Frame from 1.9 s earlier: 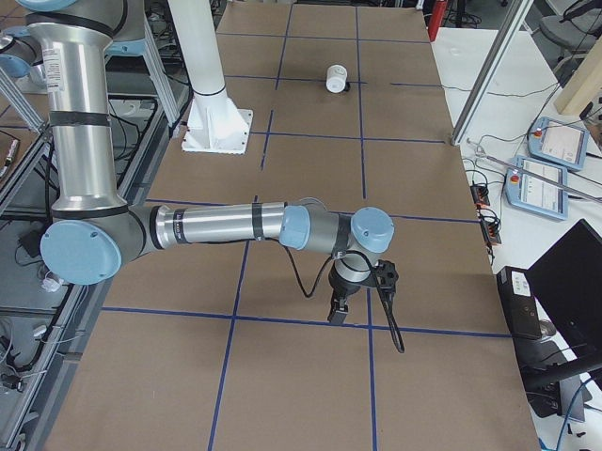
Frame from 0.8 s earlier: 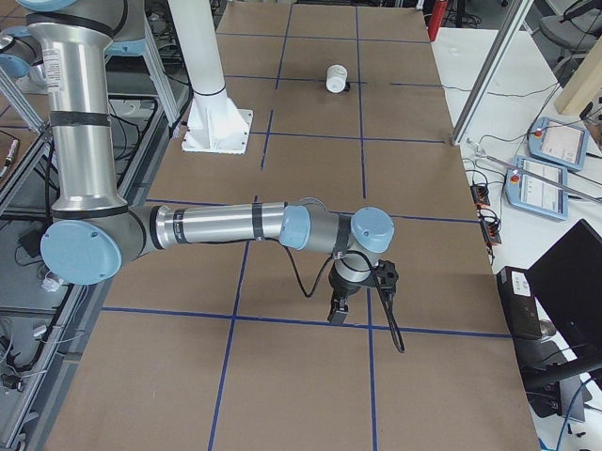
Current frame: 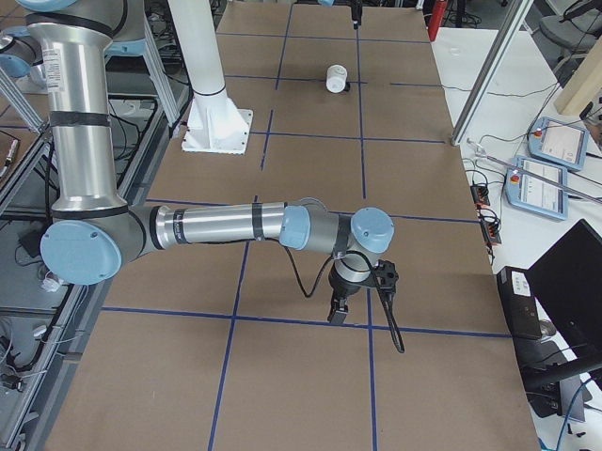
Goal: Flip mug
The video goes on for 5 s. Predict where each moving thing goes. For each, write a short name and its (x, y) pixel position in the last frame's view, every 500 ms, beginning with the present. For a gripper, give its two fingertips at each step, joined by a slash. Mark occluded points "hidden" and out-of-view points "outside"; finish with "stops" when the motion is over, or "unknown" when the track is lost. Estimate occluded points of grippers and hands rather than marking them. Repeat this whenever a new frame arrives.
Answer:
robot's left gripper: (353, 32)/(350, 35) (343, 38)/(343, 38) (345, 42)/(344, 41) (346, 51)/(345, 50) (341, 60)/(341, 57) (337, 65)/(339, 61) (336, 73)/(339, 67) (337, 75)/(340, 69) (334, 78)/(337, 73) (334, 80)/(336, 77) (334, 77)/(334, 77)

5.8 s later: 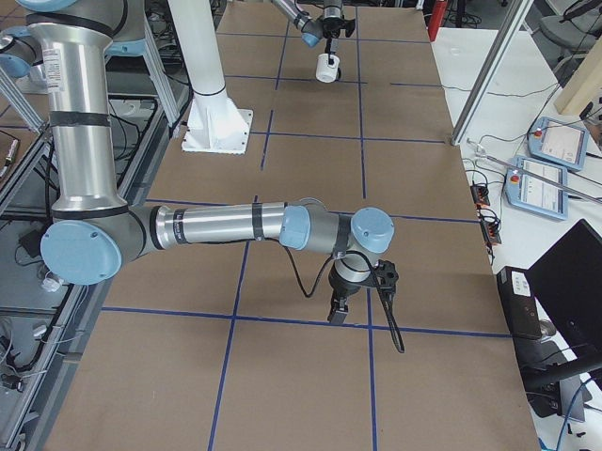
white mug with black handle: (328, 69) (340, 65) (344, 73) (347, 81) (346, 94) (344, 107) (341, 120) (340, 124) stops
robot's left gripper: (327, 69)/(328, 69) (339, 66)/(339, 65) (347, 72)/(347, 72) (347, 87)/(347, 88) (348, 106)/(348, 106) (343, 123)/(343, 124) (337, 130)/(337, 131) (335, 134)/(335, 135) (335, 134)/(334, 138) (336, 127)/(332, 140) (339, 114)/(334, 128)

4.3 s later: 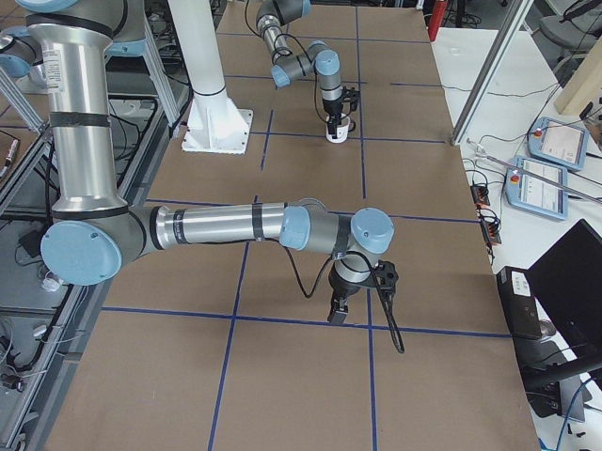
robot's left gripper: (336, 128)/(332, 140) (337, 122)/(333, 136) (344, 88)/(339, 102) (365, 38)/(359, 52) (377, 17)/(369, 28) outside/(367, 2) outside outside (346, 0)/(345, 8) (342, 1)/(341, 8) outside/(338, 7)

